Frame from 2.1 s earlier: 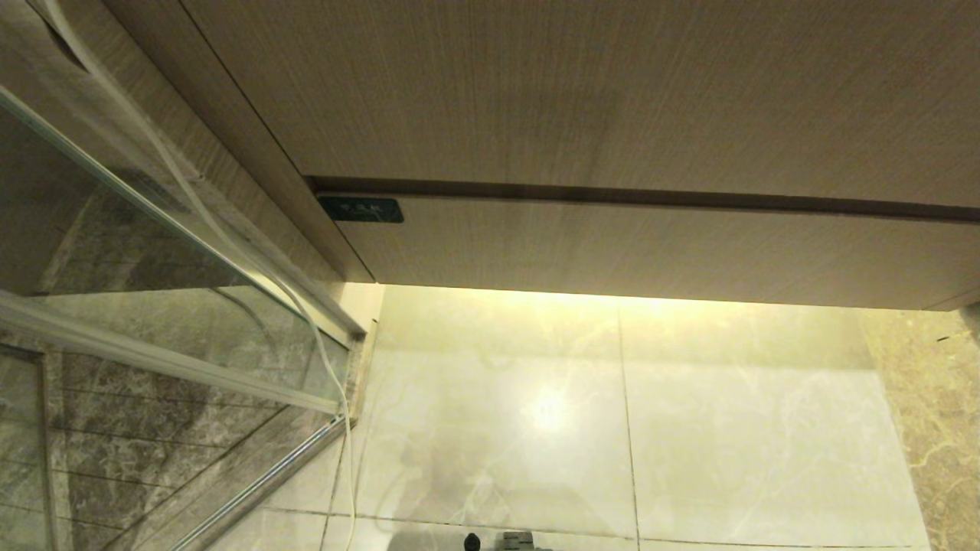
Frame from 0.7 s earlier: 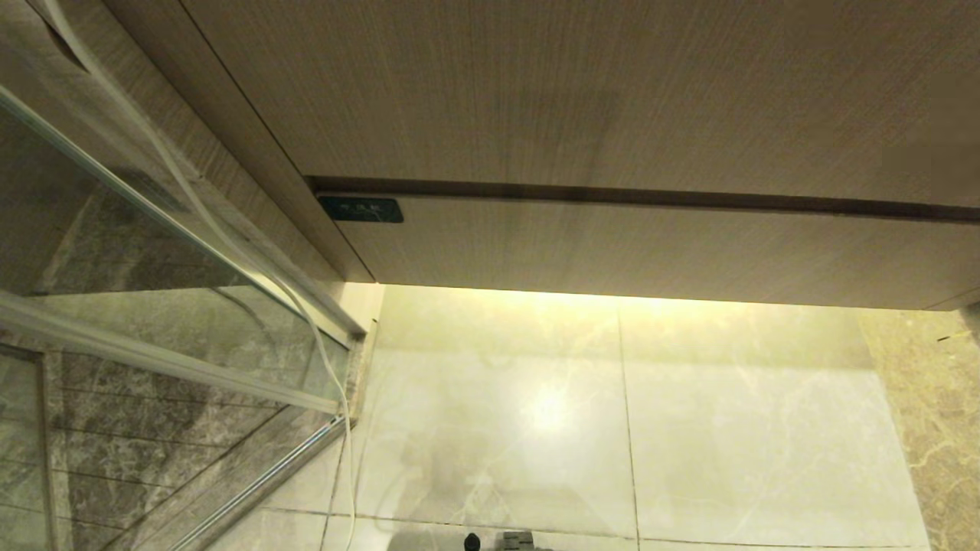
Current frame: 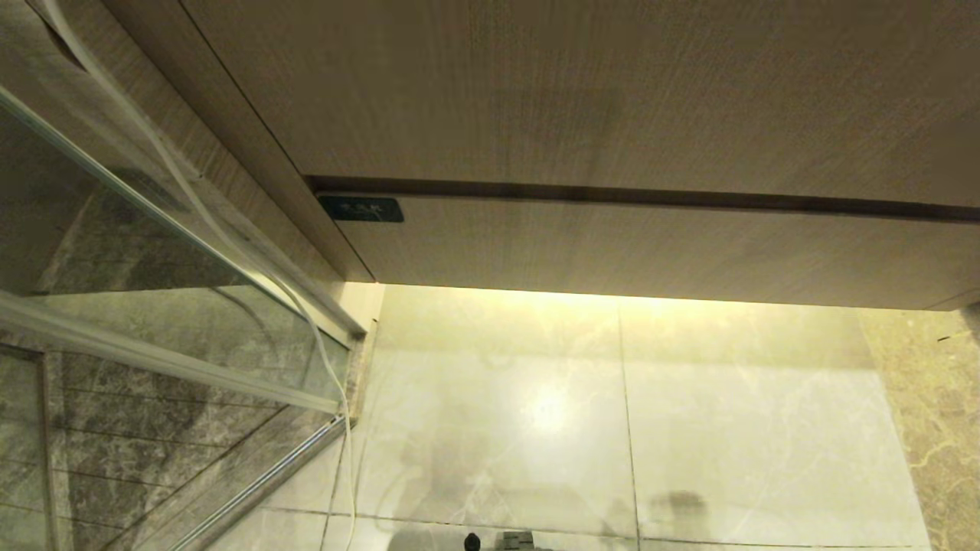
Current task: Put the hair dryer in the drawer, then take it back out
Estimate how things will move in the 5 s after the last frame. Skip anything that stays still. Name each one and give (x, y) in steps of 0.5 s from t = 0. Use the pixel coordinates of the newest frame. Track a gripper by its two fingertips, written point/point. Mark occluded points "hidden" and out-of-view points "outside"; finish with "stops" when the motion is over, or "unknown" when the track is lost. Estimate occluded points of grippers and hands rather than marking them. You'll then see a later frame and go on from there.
wooden drawer: (643, 246) (643, 246) (643, 246) (643, 246) (643, 246) (643, 246) (643, 246) (643, 248) (648, 275) (653, 304) (653, 300)
robot's right gripper: outside (899, 344)/(899, 340) (816, 310)/(814, 293) (764, 285)/(771, 221) (740, 277)/(757, 200) (729, 273)/(752, 195) (721, 271)/(746, 196) (718, 302)/(740, 226) (735, 357)/(747, 278) (791, 403)/(799, 313) (939, 516)/(942, 394)

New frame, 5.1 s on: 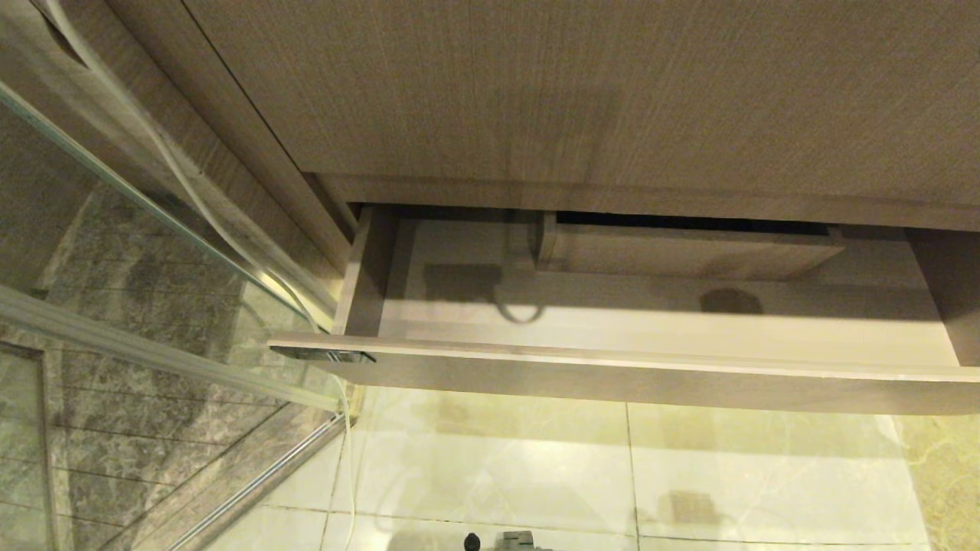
wooden drawer: (652, 298) (655, 309) (657, 320) (660, 347) (663, 375) (663, 383) stops

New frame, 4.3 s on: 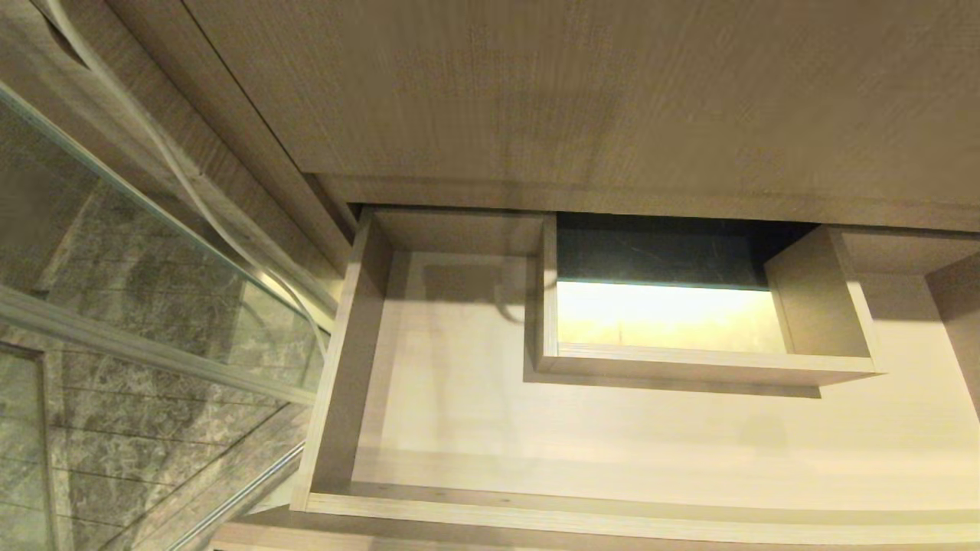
wooden drawer: (663, 383) (664, 383) (666, 384) (662, 393) (665, 412) (684, 430) (706, 446) (728, 462) (720, 468) (707, 469) (701, 471)
white hair dryer: hidden hidden hidden hidden hidden hidden hidden (969, 24) (946, 78) (910, 134) (890, 158)

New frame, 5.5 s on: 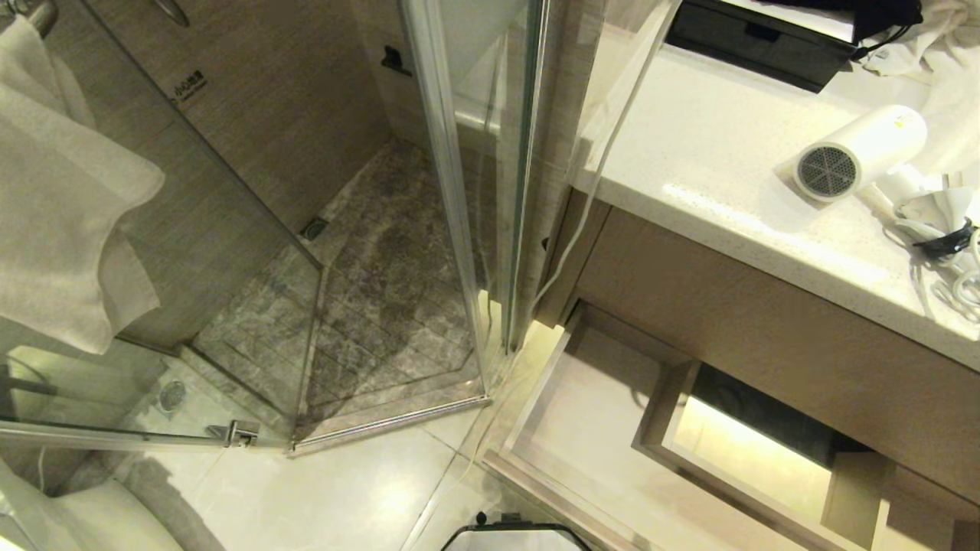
wooden drawer: (698, 471) (698, 471) (698, 471) (699, 472) (703, 486) (706, 500) (710, 516) (714, 529) stops
white hair dryer: (880, 167) (880, 167) (880, 167) (882, 169) (897, 192) (911, 213) (928, 240) (942, 268) (946, 280) stops

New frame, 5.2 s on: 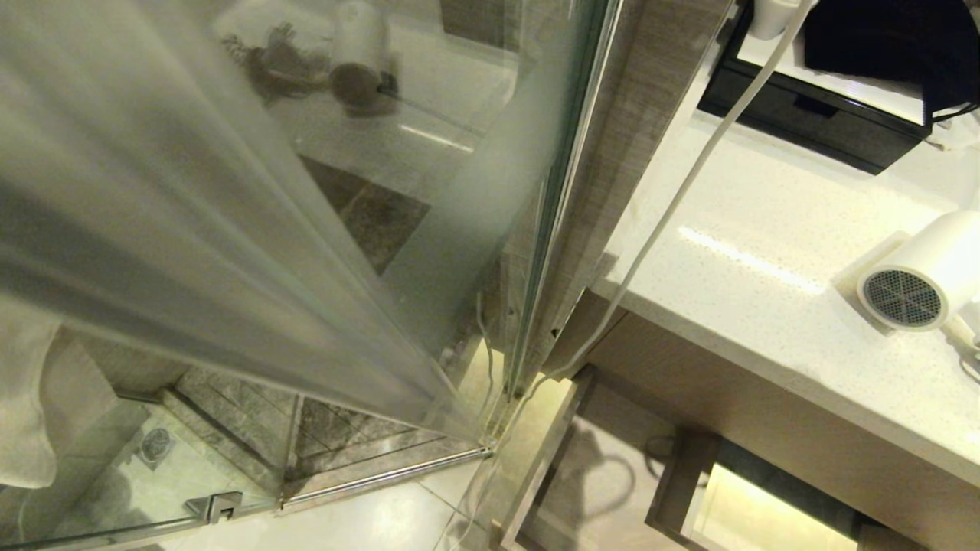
robot's right gripper: outside outside outside outside outside outside (957, 355)/outside (930, 349)/(963, 295) (946, 343)/(959, 317) (966, 341)/outside outside

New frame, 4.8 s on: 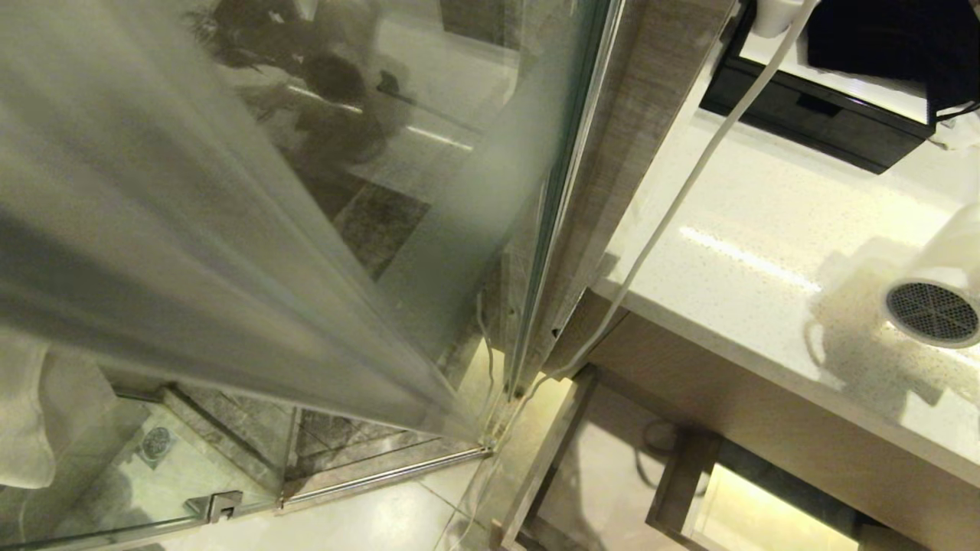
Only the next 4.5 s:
wooden drawer: (715, 534) (715, 534) (715, 534) (715, 534) (715, 534) (717, 534) (723, 536) (722, 533) (717, 514) (709, 482)
white hair dryer: (962, 285) (969, 263) (977, 240) (978, 248) hidden hidden hidden hidden hidden hidden

